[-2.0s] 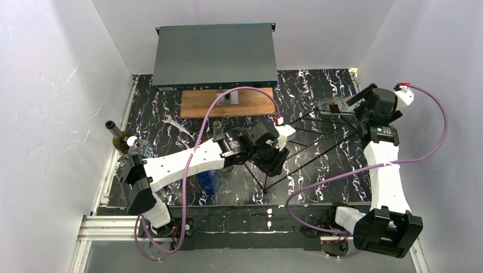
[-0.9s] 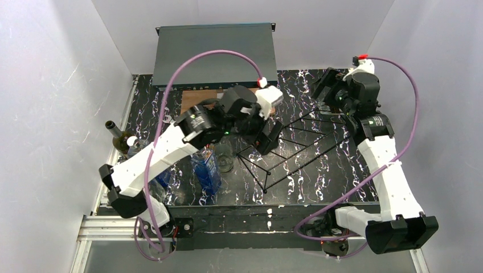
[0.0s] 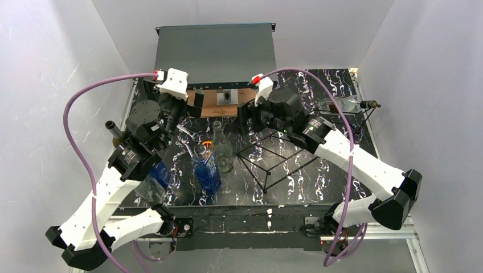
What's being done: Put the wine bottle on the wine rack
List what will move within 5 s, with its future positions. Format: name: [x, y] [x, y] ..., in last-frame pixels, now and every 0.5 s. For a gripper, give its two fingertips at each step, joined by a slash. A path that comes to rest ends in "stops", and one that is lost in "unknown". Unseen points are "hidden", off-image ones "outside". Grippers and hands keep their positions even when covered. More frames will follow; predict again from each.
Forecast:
clear glass bottle: [222, 150] [222, 150] [222, 150] [222, 150] [222, 150] [222, 148] [223, 138] [232, 124] [264, 110] [294, 100] [307, 99]
robot's left gripper: [167, 80]/[197, 89] [162, 86]/[191, 92] [157, 89]/[186, 93] [159, 89]/[187, 93] [158, 88]/[187, 92] [158, 89]/[187, 93] [159, 89]/[187, 93] stops
robot's right gripper: [232, 123]/[249, 113] [219, 127]/[235, 115] [209, 131]/[222, 120] [210, 132]/[221, 124] [211, 130]/[218, 124] [211, 127]/[219, 121] [216, 111]/[225, 107] [247, 93]/[256, 92] [287, 78]/[296, 81] [317, 74]/[326, 79] [325, 74]/[333, 79]

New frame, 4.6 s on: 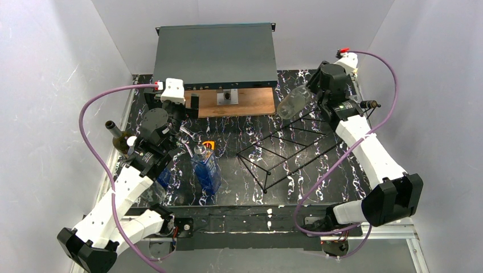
clear glass bottle: [297, 99] [309, 99] [314, 99] [318, 101] [319, 104] [320, 107] [321, 109] [323, 110] [324, 111] stops
robot's left gripper: [161, 89]/[190, 93] [162, 89]/[190, 93] [163, 89]/[192, 93] [165, 89]/[193, 94] [165, 90]/[193, 94] [165, 90]/[193, 94] [166, 91]/[194, 95] [167, 91]/[195, 96] [169, 92]/[197, 97] stops
robot's right gripper: [313, 75]/[321, 79] [324, 74]/[333, 79] [331, 74]/[340, 79] [335, 77]/[344, 82] [334, 82]/[342, 87] [335, 89]/[343, 94] [336, 93]/[346, 100] [339, 96]/[351, 104] [345, 101]/[357, 109] [348, 104]/[361, 113] [348, 97]/[363, 105]

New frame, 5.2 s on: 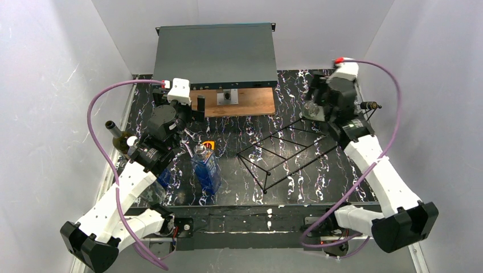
blue square bottle: [206, 170] [206, 170] [206, 170] [206, 170] [206, 170] [207, 168] [216, 153] [231, 131] [248, 116] [265, 109] [282, 101]
robot's right gripper: [312, 85]/[334, 89] [233, 118]/[250, 108] [193, 148]/[208, 127] [191, 158]/[204, 140] [192, 155]/[202, 142] [195, 148]/[202, 140] [207, 126]/[215, 120] [234, 95]/[243, 93] [257, 82]/[267, 82] [280, 77]/[290, 78] [301, 65]/[310, 67]

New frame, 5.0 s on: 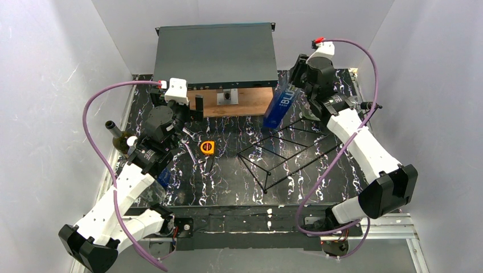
blue square bottle: [281, 102] [296, 96] [300, 100] [303, 107] [306, 110] [308, 113] [311, 115] stops
robot's right gripper: [293, 68]/[303, 70] [307, 64]/[317, 66] [310, 68]/[320, 70] [311, 74]/[321, 75] [315, 81]/[325, 83] [320, 88]/[330, 91] [326, 96]/[336, 100] [329, 101]/[338, 106] [330, 104]/[338, 109] [330, 107]/[338, 112] [331, 110]/[338, 116]

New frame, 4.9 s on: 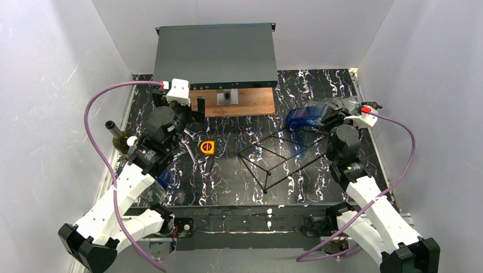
robot's left gripper: [173, 92]/[200, 98] [174, 93]/[201, 98] [174, 93]/[201, 98] [176, 93]/[203, 99] [179, 94]/[205, 100] [180, 88]/[207, 95] [144, 104]/[174, 107] [107, 126]/[138, 128] [98, 141]/[129, 142] [77, 151]/[107, 152] [82, 153]/[111, 155]
robot's right gripper: [330, 108]/[338, 114] [331, 111]/[339, 117] [332, 114]/[339, 119] [332, 116]/[340, 122] [331, 116]/[347, 127] [324, 110]/[349, 118] [278, 105]/[302, 102] [201, 136]/[220, 123] [147, 144]/[163, 125] [129, 149]/[146, 131] [124, 151]/[138, 136]

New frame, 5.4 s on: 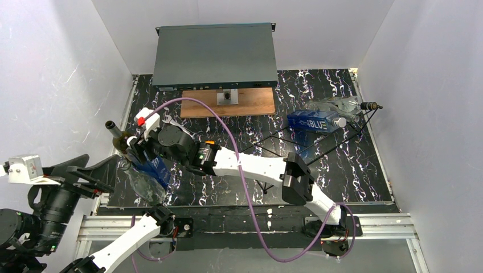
blue square bottle: [151, 164] [155, 159] [195, 125] [230, 113] [267, 104] [282, 107] [286, 116] [291, 125] [296, 131] [298, 134] [300, 136]
yellow tape measure: [208, 148] hidden [216, 143] [219, 142] stops
small silver wrench: hidden [189, 152] [197, 149] stops
robot's left gripper: [88, 153]/[116, 155] [103, 149]/[132, 151] [131, 133]/[159, 138] [149, 127]/[176, 133] [162, 127]/[188, 132] [168, 123]/[193, 129] [173, 117]/[199, 123] [172, 117]/[198, 123] [174, 121]/[199, 126] [177, 122]/[202, 126] [178, 122]/[203, 127]
robot's right gripper: [127, 149]/[139, 135] [144, 134]/[152, 127] [192, 96]/[201, 92] [233, 78]/[243, 75] [272, 72]/[283, 71] [285, 75]/[296, 75] [288, 84]/[298, 84] [295, 100]/[306, 99] [301, 108]/[312, 107] [310, 116]/[321, 116] [312, 118]/[322, 118]

